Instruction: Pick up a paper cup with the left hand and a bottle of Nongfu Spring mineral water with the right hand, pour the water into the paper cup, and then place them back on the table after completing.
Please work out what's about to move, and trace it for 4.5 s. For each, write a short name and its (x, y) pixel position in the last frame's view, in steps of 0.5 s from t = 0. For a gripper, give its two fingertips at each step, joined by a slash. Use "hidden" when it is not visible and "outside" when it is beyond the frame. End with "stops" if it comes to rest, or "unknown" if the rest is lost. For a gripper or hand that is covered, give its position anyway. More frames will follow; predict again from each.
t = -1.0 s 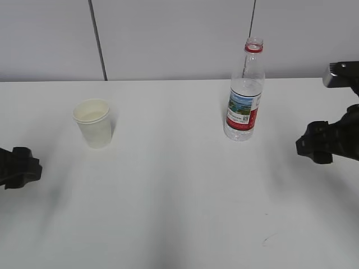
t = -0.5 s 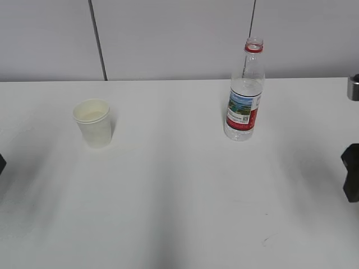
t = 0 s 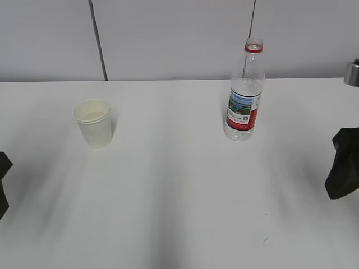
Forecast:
robot's right gripper: (337, 187)/outside (358, 173)/outside outside outside stops

